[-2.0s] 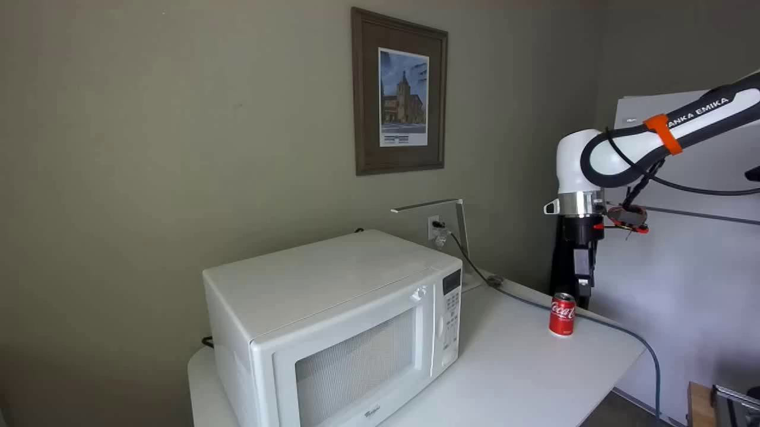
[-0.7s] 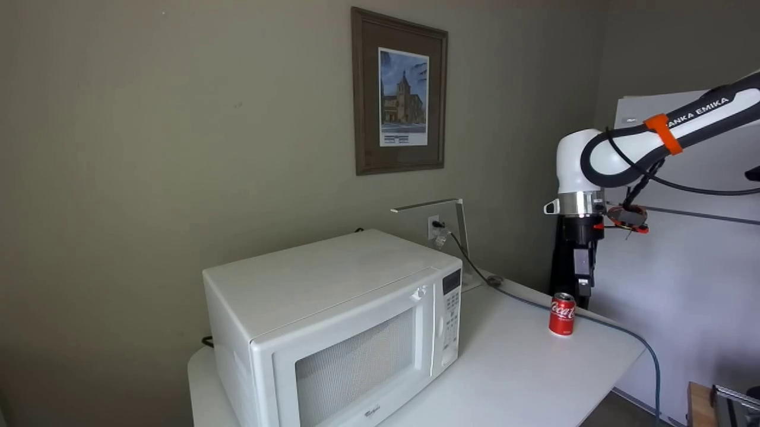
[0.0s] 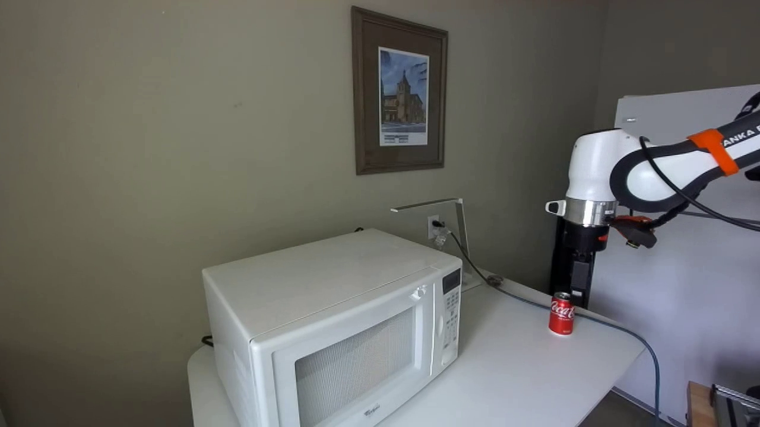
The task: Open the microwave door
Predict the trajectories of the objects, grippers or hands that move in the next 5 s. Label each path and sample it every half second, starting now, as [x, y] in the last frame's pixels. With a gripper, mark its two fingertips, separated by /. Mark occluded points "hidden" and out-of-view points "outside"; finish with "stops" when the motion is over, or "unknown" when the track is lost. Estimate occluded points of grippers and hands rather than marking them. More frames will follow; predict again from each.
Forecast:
gripper: [576, 287]/[575, 304] [545, 262]/[533, 276] [535, 283]/[520, 303] [520, 311]/[509, 332] [519, 321]/[509, 343] [512, 330]/[504, 353] [504, 348]/[496, 365] [495, 337]/[492, 341] [494, 364]/[494, 364] [492, 358]/[492, 358] [484, 371]/[483, 371]

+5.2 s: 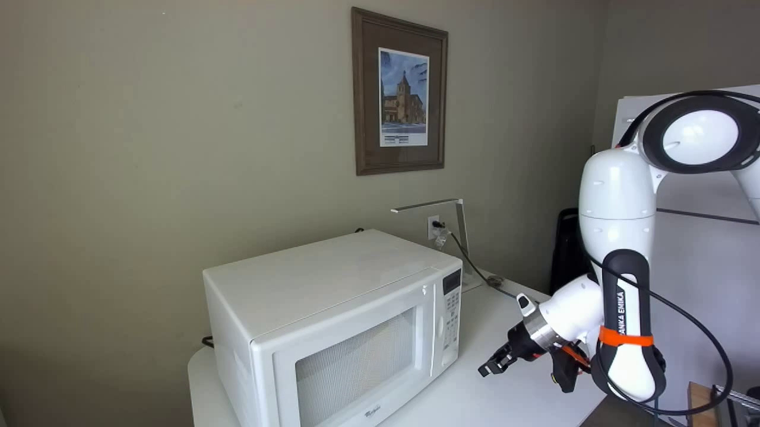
gripper: [481, 373]/[481, 373] [476, 378]/[476, 378] [467, 369]/[467, 369] [458, 368]/[458, 368] [447, 362]/[447, 362] [447, 361]/[447, 362] [448, 360]/[448, 361] [449, 358]/[449, 358] [448, 356]/[447, 356] stops

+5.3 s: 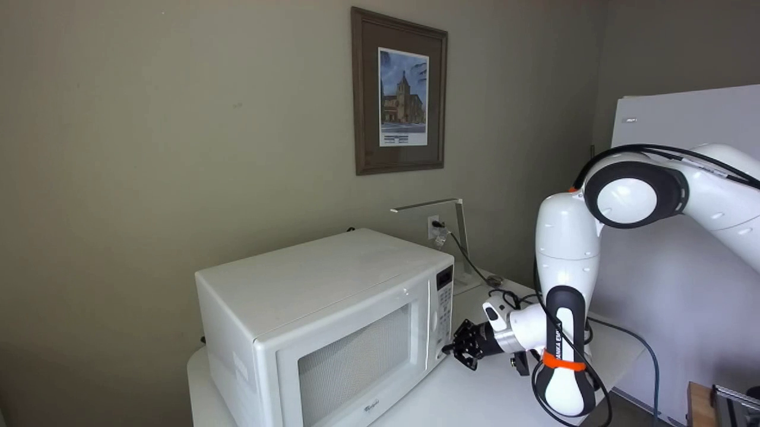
gripper: [443, 352]/[443, 352] [441, 350]/[441, 351] [442, 350]/[442, 351] [438, 348]/[438, 348] [436, 346]/[436, 347] [433, 344]/[433, 344] [436, 342]/[436, 343] [445, 328]/[445, 329] [451, 339]/[451, 340] [450, 344]/[450, 344] [442, 344]/[442, 345]

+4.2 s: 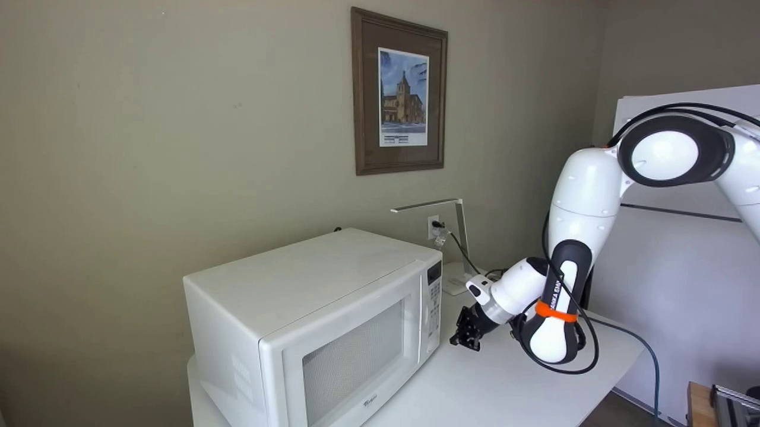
white microwave oven: [313, 330] [313, 330] [313, 330] [313, 330] [313, 330] [313, 330] [313, 330] [313, 330] [312, 330] [306, 331] [298, 331]
gripper: [452, 343]/[452, 343] [447, 345]/[447, 345] [440, 342]/[440, 342] [440, 343]/[440, 343] [438, 344]/[438, 344] [437, 344]/[437, 344] [436, 344]/[436, 344] [436, 344]/[435, 344] [434, 343]/[434, 343] [428, 341]/[428, 341] [420, 338]/[420, 338]

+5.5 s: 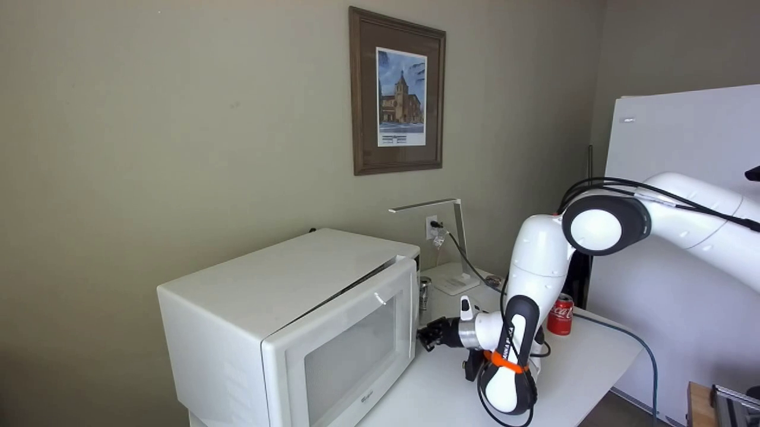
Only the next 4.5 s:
white microwave door with window: [342, 353] [340, 352] [342, 353] [345, 354] [350, 356] [356, 357] [362, 359] [368, 361] [375, 363] [382, 366]
gripper: [412, 335]/[412, 335] [406, 333]/[406, 333] [407, 333]/[407, 334] [430, 328]/[430, 328] [477, 320]/[478, 323] [474, 300]/[481, 313] [459, 253]/[469, 263] [460, 247]/[467, 254] [460, 258]/[463, 262] [461, 264]/[465, 268]

